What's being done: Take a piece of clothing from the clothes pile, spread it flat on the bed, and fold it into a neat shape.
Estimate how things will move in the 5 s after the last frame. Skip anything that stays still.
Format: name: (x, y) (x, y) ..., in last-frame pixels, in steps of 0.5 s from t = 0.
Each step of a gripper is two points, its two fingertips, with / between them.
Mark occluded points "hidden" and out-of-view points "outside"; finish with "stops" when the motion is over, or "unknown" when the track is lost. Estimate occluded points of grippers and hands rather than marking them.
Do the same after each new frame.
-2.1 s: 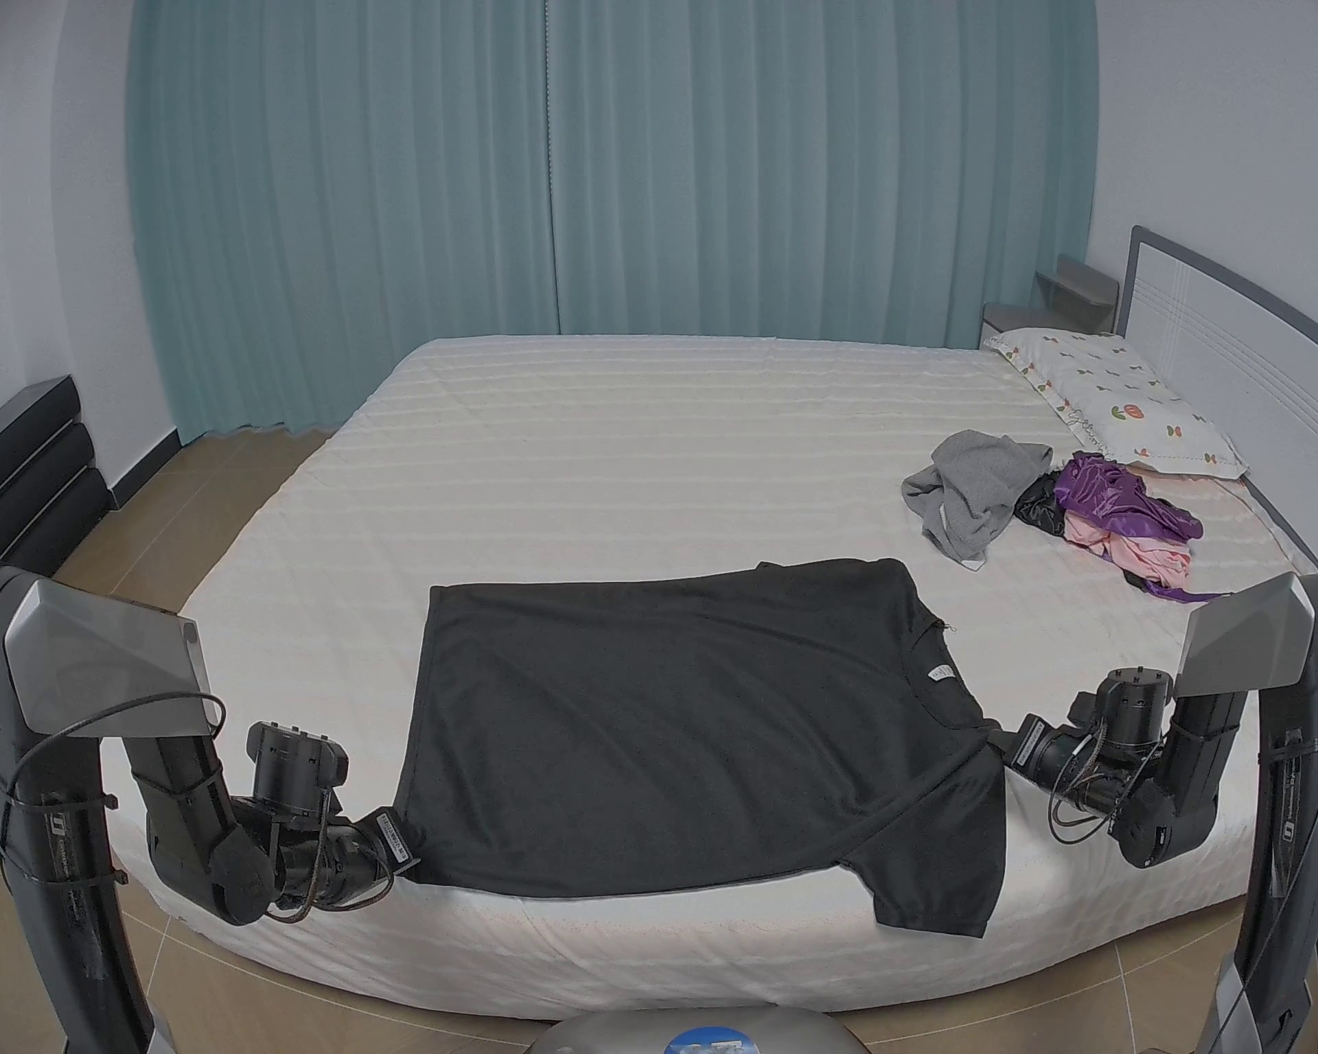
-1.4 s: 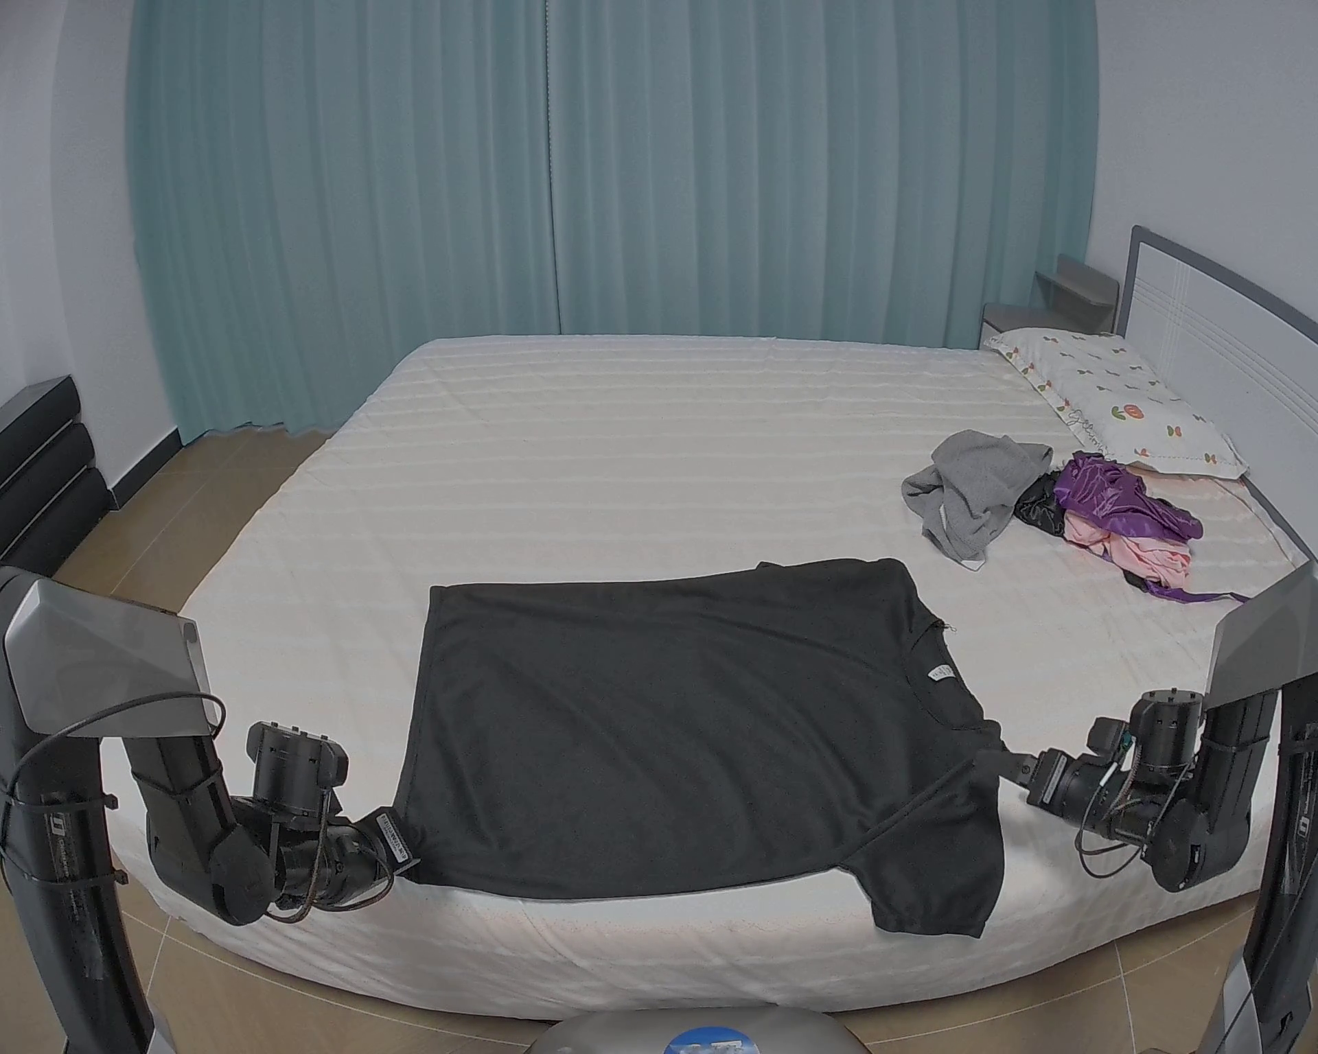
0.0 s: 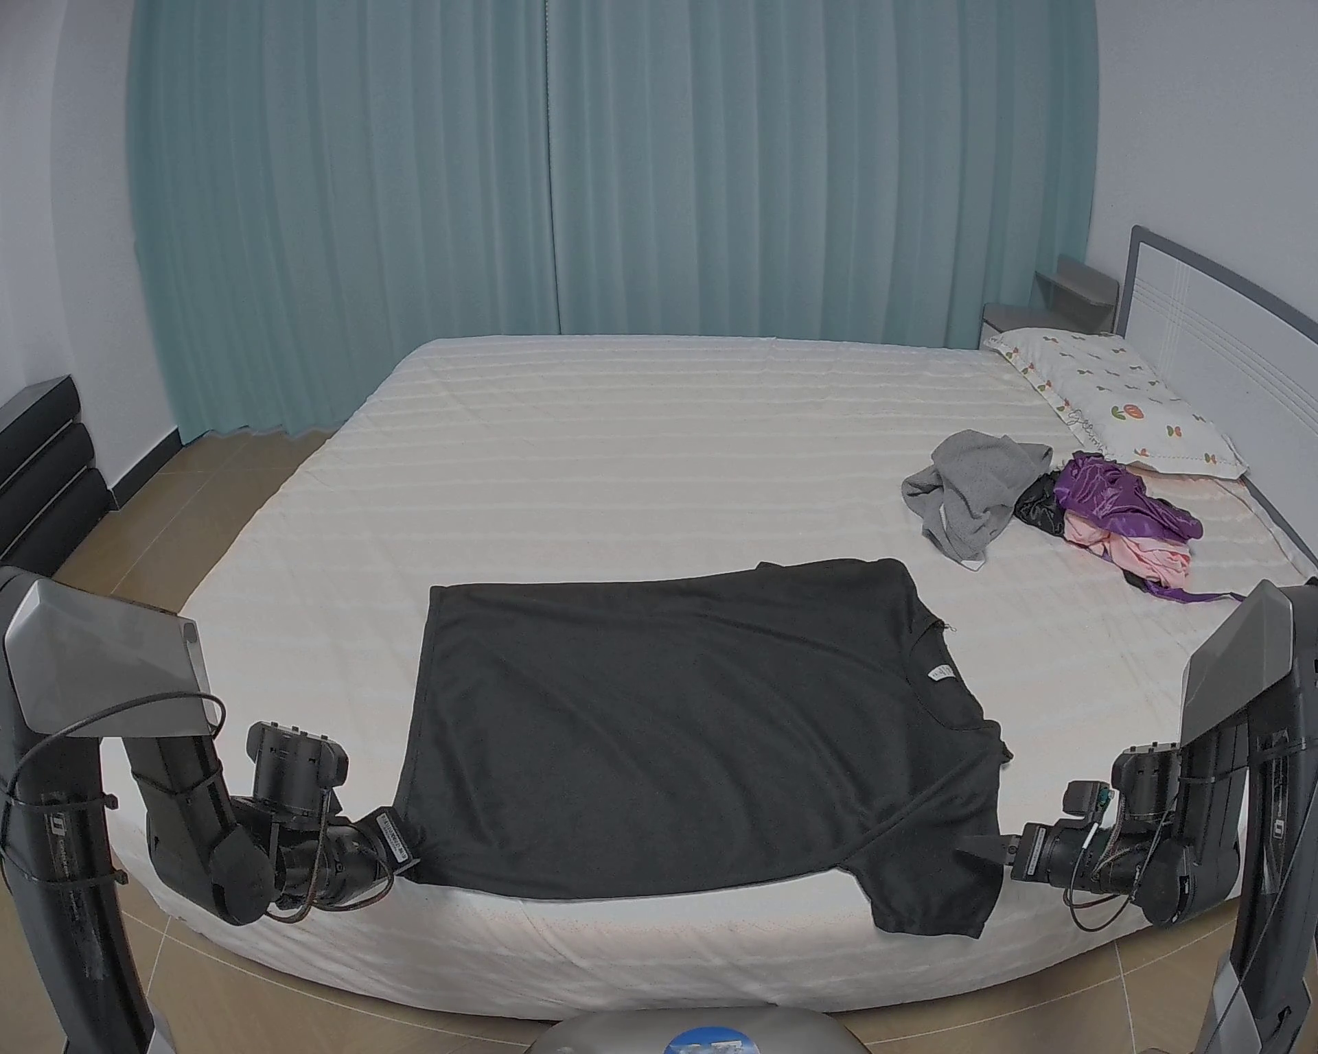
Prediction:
black t-shirt: (704, 733) (706, 735) (706, 742) (706, 749) (706, 756) (706, 776) (704, 795) (704, 805) (704, 805) (704, 777) (704, 755)
robot's left gripper: (408, 855)/(412, 853) (408, 855)/(412, 852) (401, 851)/(405, 849) (387, 865)/(391, 863) (375, 891)/(380, 890) (366, 918)/(371, 918) (358, 940)/(363, 940) (350, 950)/(355, 951) (347, 939)/(352, 940) (350, 855)/(355, 855) (342, 826)/(346, 824)
robot's right gripper: (961, 843)/(998, 850) (988, 850)/(991, 850) (1010, 862)/(1012, 862) (1016, 897)/(1019, 897) (1029, 907)/(1032, 906) (1039, 916)/(1042, 916) (1046, 932)/(1049, 931) (1051, 950)/(1054, 949) (1054, 938)/(1057, 937) (1058, 876)/(1061, 876) (1057, 810)/(1060, 810)

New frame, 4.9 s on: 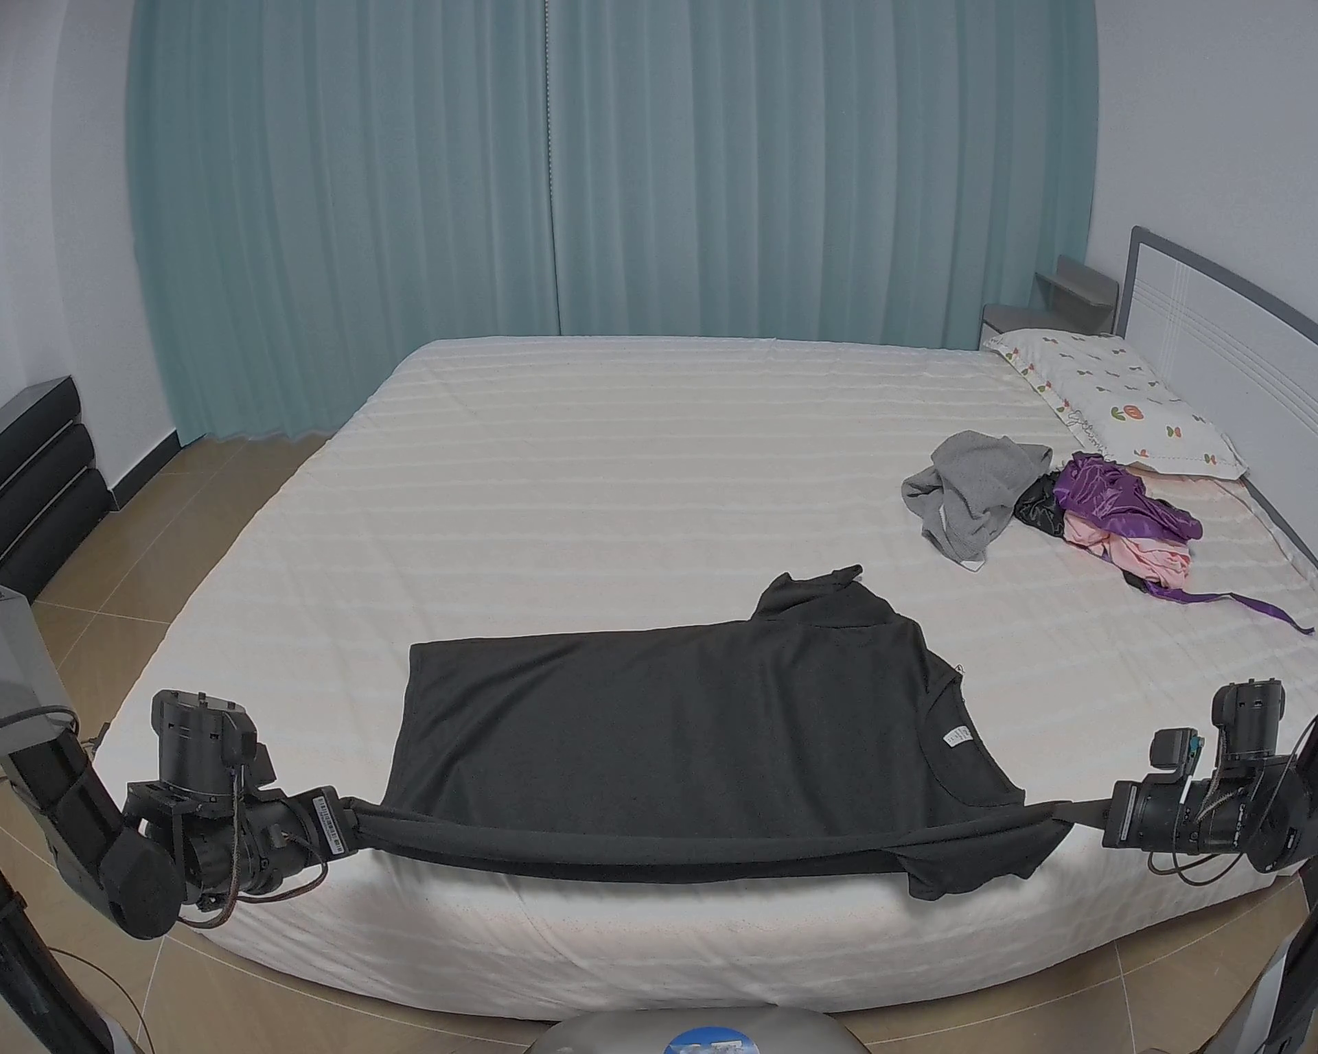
robot's left gripper: (344, 820)/(349, 819) (336, 824)/(340, 822) (350, 794)/(354, 792) (366, 775)/(370, 772) (384, 766)/(388, 763) (400, 761)/(404, 759) (375, 780)/(441, 734) (370, 779)/(430, 721) (376, 781)/(433, 717) (384, 808)/(448, 750) (402, 809)/(473, 760)
robot's right gripper: (1058, 812)/(1060, 812) (1056, 803)/(1058, 803) (1042, 772)/(1044, 772) (1027, 750)/(1029, 751) (1007, 746)/(1010, 748) (994, 747)/(997, 748) (959, 740)/(1005, 761) (985, 734)/(1028, 769) (983, 744)/(1021, 783) (980, 754)/(1019, 793) (977, 756)/(1016, 795)

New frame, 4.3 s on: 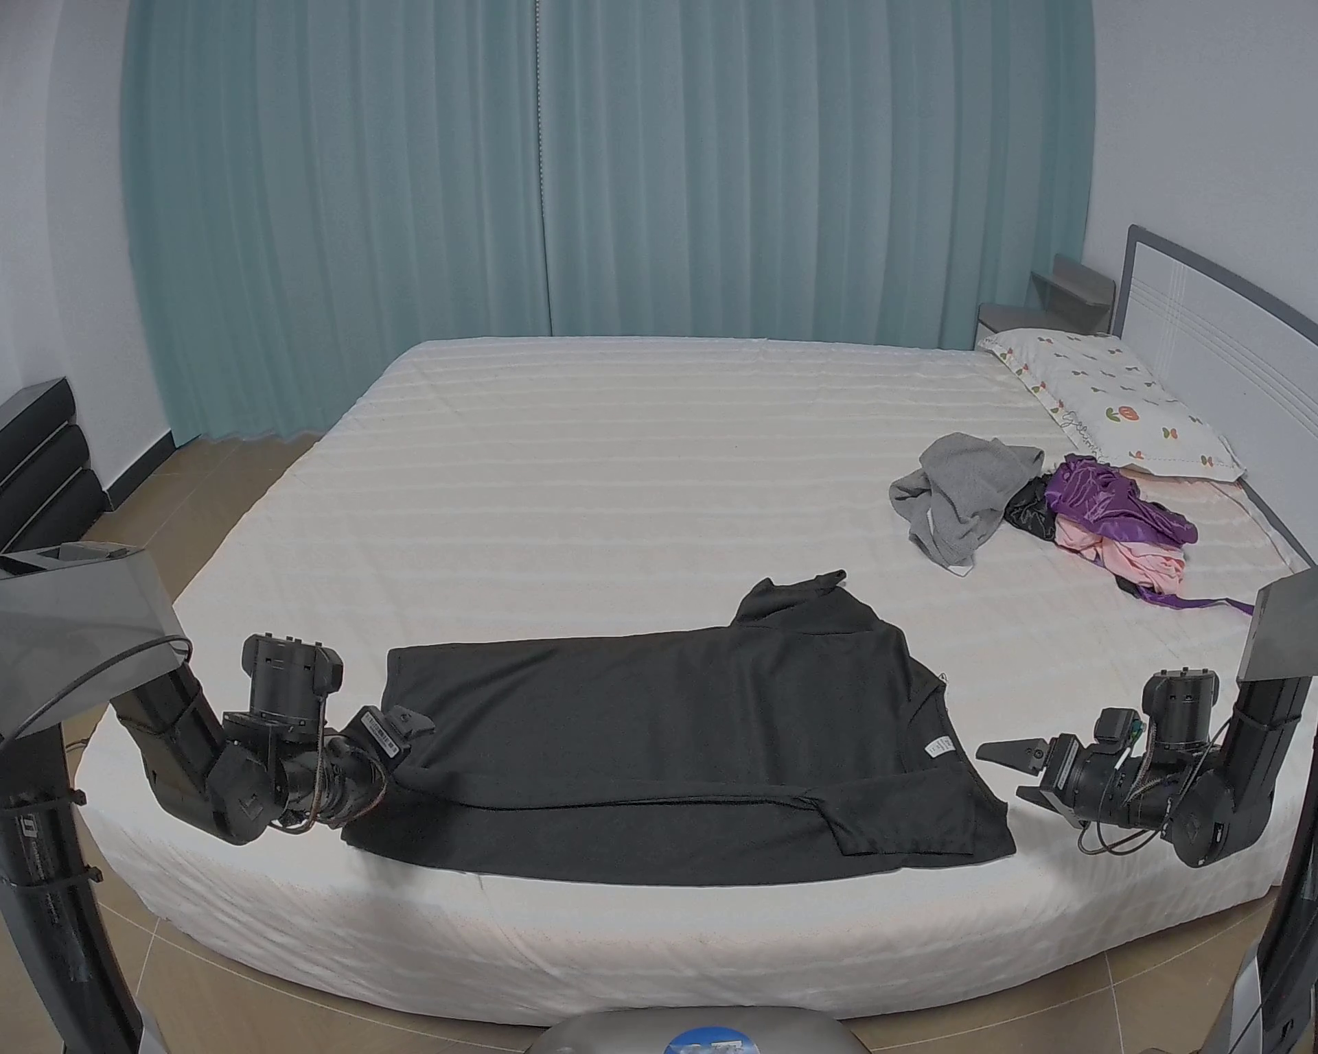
black t-shirt: (682, 758) (682, 758) (682, 758) (682, 758) (682, 764) (684, 790) stops
robot's left gripper: (373, 792)/(431, 730) (399, 817)/(469, 764) (398, 782)/(464, 729) (384, 734)/(428, 663) (374, 735)/(407, 656) (369, 772)/(423, 709) (417, 816)/(486, 762) (402, 788)/(474, 732) (456, 838)/(537, 794) (458, 799)/(532, 749) (406, 737)/(456, 667)
robot's right gripper: (981, 752)/(1020, 791) (979, 755)/(1018, 794) (971, 761)/(1011, 798) (969, 763)/(1010, 801) (969, 766)/(1010, 803) (969, 767)/(1010, 804) (969, 769)/(1010, 806) stops

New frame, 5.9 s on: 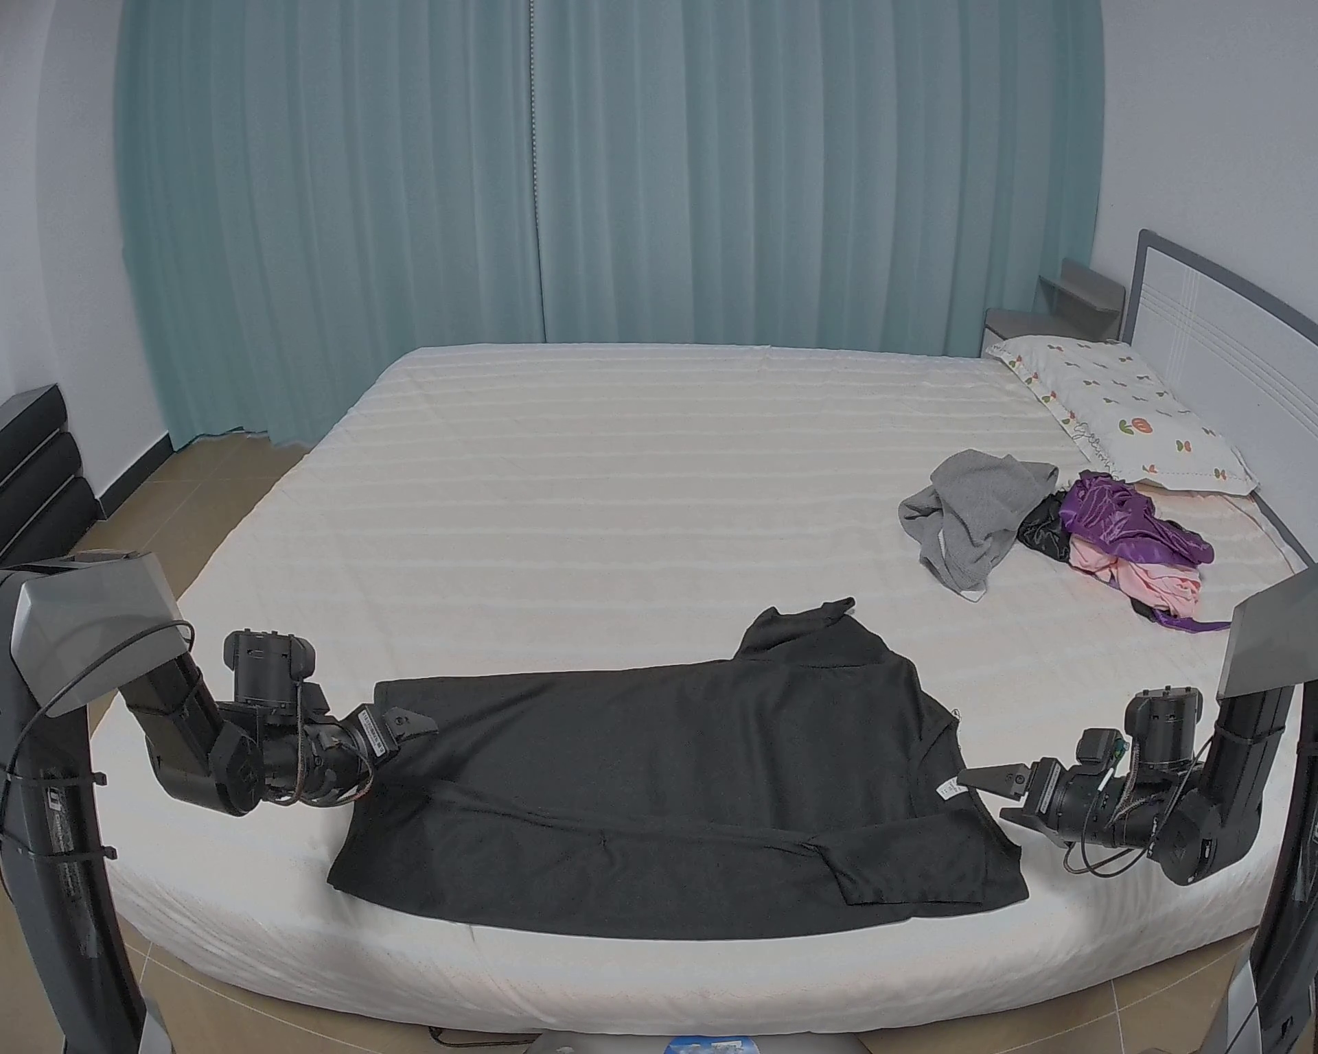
robot's left gripper: (372, 773)/(432, 729) (377, 780)/(431, 743) (384, 783)/(388, 781) (370, 770)/(374, 768) (368, 768)/(372, 765) (368, 768)/(372, 765) (368, 768)/(372, 766) (363, 775)/(366, 772) (335, 787)/(338, 785) (316, 806)/(320, 804) (299, 819)/(303, 816)
robot's right gripper: (960, 779)/(1002, 813) (960, 782)/(1002, 816) (961, 781)/(1002, 815) (946, 776)/(991, 803) (913, 783)/(963, 798) (917, 791)/(969, 799) (940, 812)/(961, 812) (965, 805)/(968, 806) (979, 801)/(982, 801) (1005, 794)/(1008, 795) (1030, 782)/(1032, 782)

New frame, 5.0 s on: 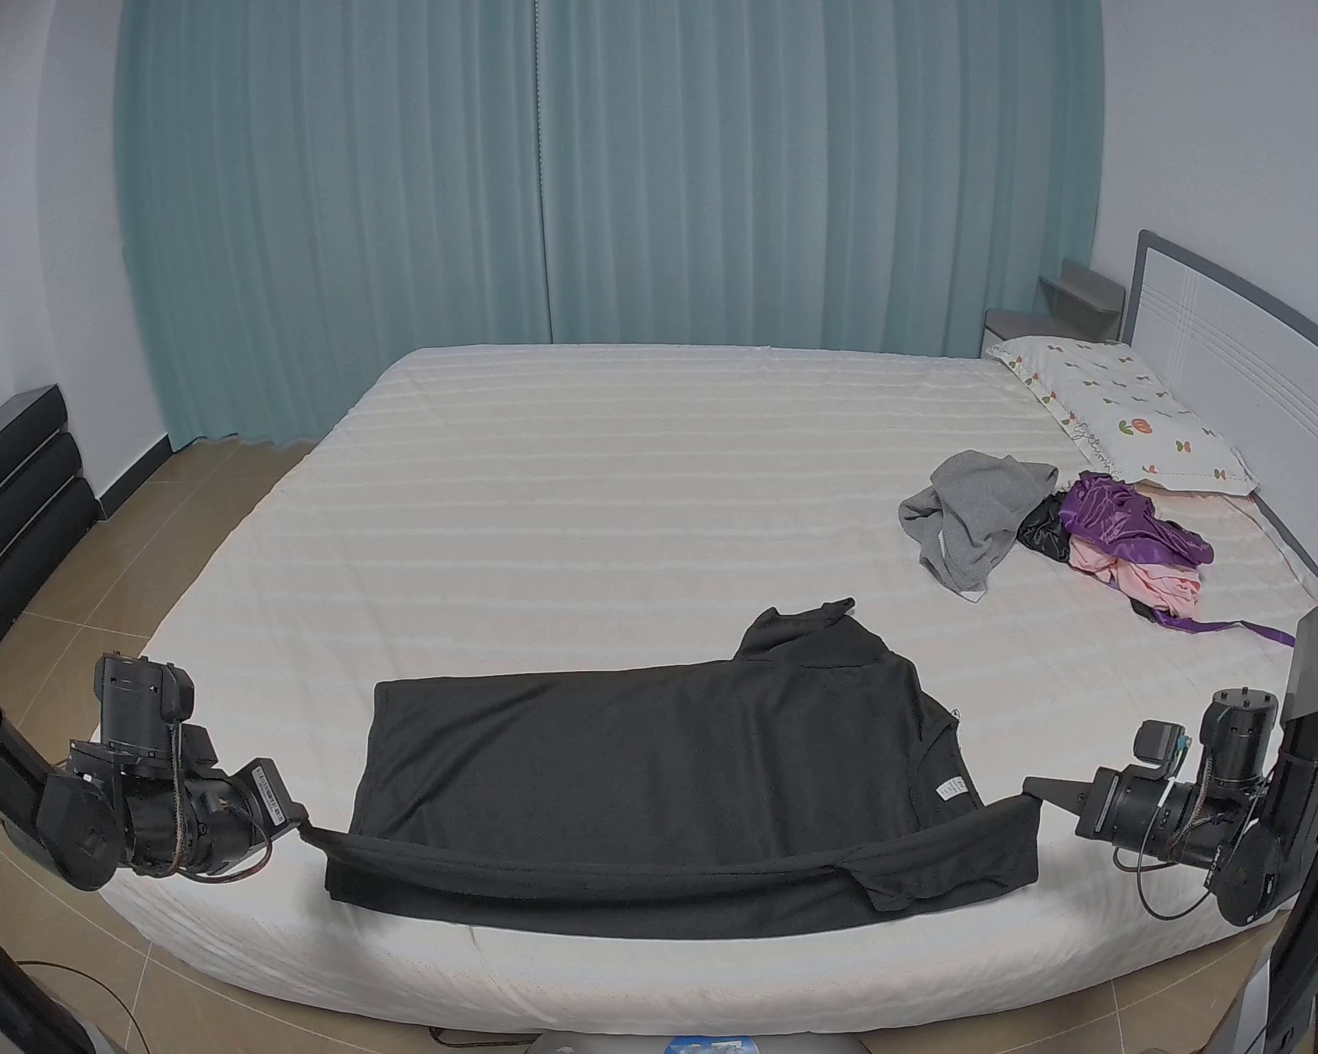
robot's left gripper: (300, 818)/(304, 815) (289, 834)/(293, 832) (273, 858)/(277, 856) (281, 844)/(285, 842) (304, 816)/(309, 813) (328, 812)/(332, 809) (344, 819)/(348, 816) (316, 841)/(384, 802) (312, 770)/(375, 720) (359, 678)/(417, 632) (376, 690)/(430, 644)
robot's right gripper: (1028, 784)/(1030, 785) (1039, 786)/(1042, 787) (1044, 803)/(1047, 803) (1040, 799)/(1042, 800) (1014, 774)/(1017, 775) (984, 762)/(986, 763) (966, 771)/(969, 772) (939, 769)/(980, 784) (945, 735)/(987, 765) (937, 738)/(980, 768) (932, 745)/(975, 775)

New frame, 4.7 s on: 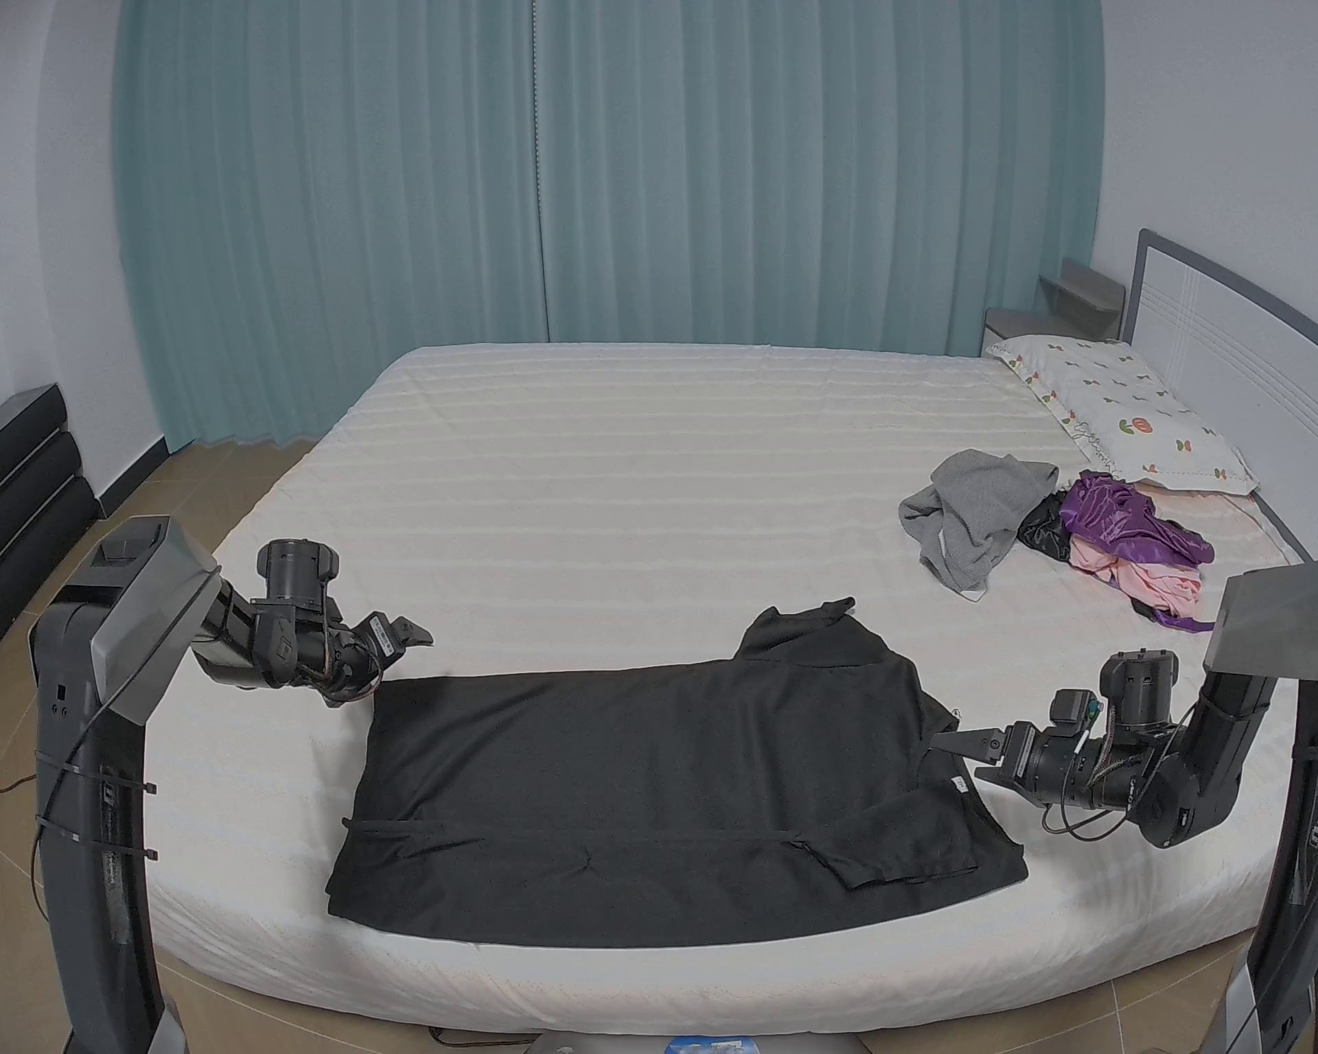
robot's left gripper: (371, 686)/(428, 642) (388, 687)/(419, 659) (388, 659)/(391, 656) (386, 665)/(389, 662) (386, 667)/(388, 663) (386, 671)/(389, 667) (386, 671)/(389, 667) (385, 669)/(388, 666) (381, 663)/(384, 660) (363, 650)/(366, 646) (360, 646)/(364, 642)
robot's right gripper: (934, 742)/(977, 772) (931, 746)/(974, 776) (934, 748)/(977, 778) (931, 707)/(979, 739) (877, 630)/(933, 664) (843, 598)/(902, 630) (835, 618)/(892, 648) (864, 636)/(867, 637) (881, 624)/(884, 625) (895, 600)/(898, 602) (907, 594)/(910, 596)

